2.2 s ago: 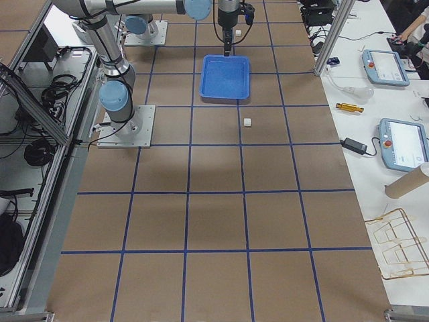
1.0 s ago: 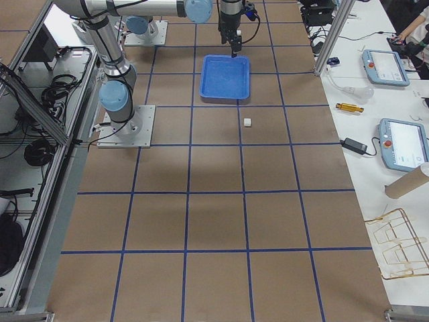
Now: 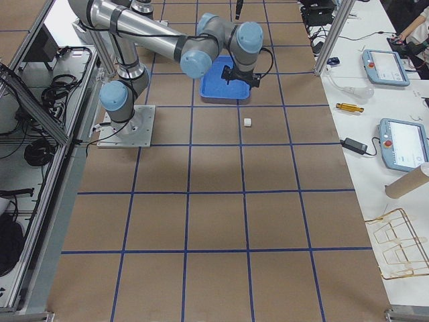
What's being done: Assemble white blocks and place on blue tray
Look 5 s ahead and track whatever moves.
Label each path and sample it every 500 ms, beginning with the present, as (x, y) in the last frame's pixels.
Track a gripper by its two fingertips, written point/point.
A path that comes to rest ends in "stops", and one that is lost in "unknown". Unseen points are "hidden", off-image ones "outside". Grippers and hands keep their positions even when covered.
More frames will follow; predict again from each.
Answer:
small white block: hidden (238, 33) (238, 33) (238, 33) (240, 29) (243, 25) (241, 32) (237, 42) hidden hidden hidden
left gripper: (249, 91)/(228, 85) (253, 120)/(236, 118) (253, 123)/(239, 122) (253, 123)/(241, 123) (252, 123)/(242, 123) (251, 123)/(243, 123) (251, 122)/(244, 122) (247, 115)/(240, 115) (236, 101)/(230, 101) (225, 86)/(219, 86) (224, 84)/(218, 84)
right gripper: (237, 19)/(237, 15) (238, 30)/(238, 26) (238, 33)/(238, 29) (237, 35)/(237, 31) (240, 31)/(240, 28) (242, 27)/(242, 24) (240, 34)/(240, 31) (234, 49)/(234, 46) (230, 62)/(230, 58) (226, 74)/(226, 71) (225, 77)/(225, 74)

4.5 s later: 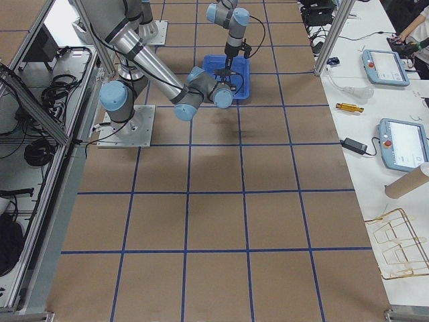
right gripper: (226, 75)/(226, 72) (225, 78)/(225, 74) (228, 67)/(228, 64) (232, 56)/(233, 52) (236, 44)/(237, 40) outside outside outside outside outside outside

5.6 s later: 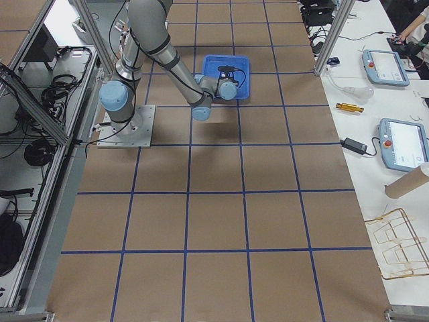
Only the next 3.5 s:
left gripper: (229, 81)/(223, 81) (230, 76)/(223, 75) (230, 71)/(223, 68) (231, 63)/(225, 60) (232, 54)/(229, 50) (233, 48)/(232, 44) (234, 49)/(233, 44) (236, 50)/(235, 45)

